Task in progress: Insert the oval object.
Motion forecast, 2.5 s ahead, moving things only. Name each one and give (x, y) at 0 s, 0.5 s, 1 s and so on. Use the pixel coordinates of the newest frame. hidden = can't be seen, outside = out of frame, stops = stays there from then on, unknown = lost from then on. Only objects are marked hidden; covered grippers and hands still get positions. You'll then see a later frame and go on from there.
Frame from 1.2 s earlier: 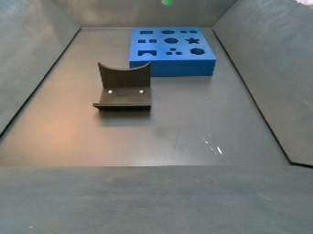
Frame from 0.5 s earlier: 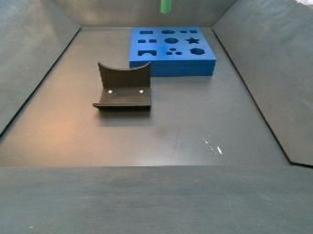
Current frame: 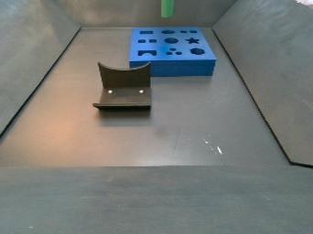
green oval peg: (167, 8) (169, 10) (170, 13) (170, 15) (169, 16) (169, 19)

